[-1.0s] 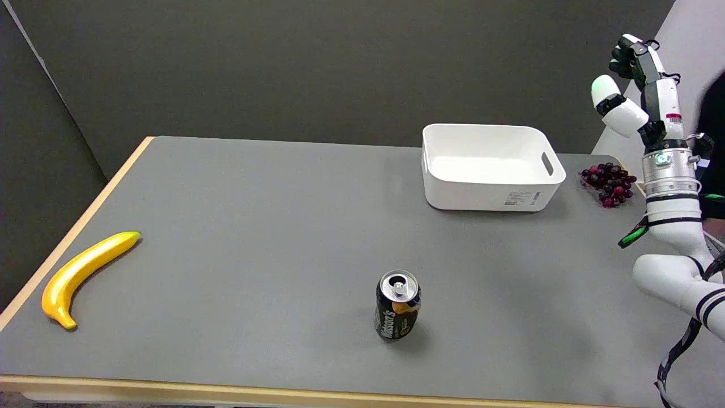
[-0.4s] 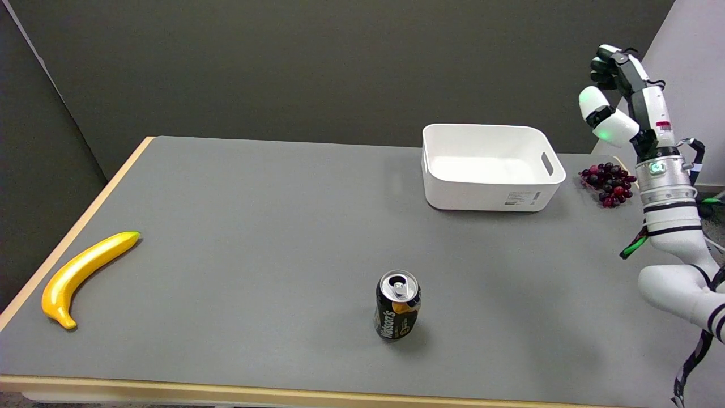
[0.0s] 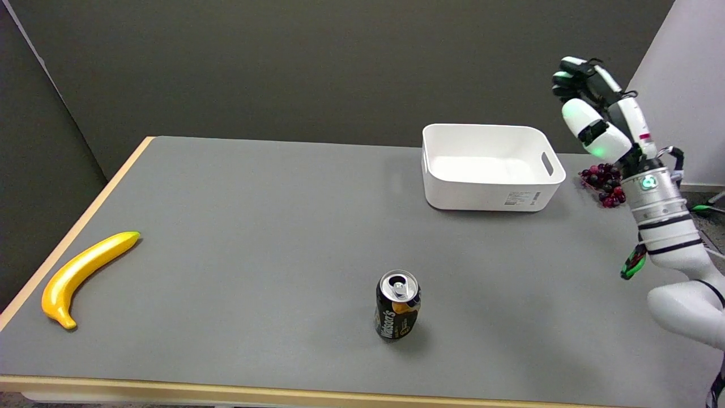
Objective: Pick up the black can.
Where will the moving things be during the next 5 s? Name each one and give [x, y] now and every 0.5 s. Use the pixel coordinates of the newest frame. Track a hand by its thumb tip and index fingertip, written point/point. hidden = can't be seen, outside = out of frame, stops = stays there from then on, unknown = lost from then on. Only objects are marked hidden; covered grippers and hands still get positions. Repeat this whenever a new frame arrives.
five-fingered robot hand: [570, 104]/[562, 62] [545, 135]/[518, 101] [505, 173]/[476, 141] [460, 212]/[433, 180] [436, 239]/[410, 204] [425, 258]/[400, 217] [419, 272]/[391, 227] [409, 288]/[378, 243] [400, 306]/[369, 256] [393, 313]/[370, 266] [387, 319]/[370, 275]

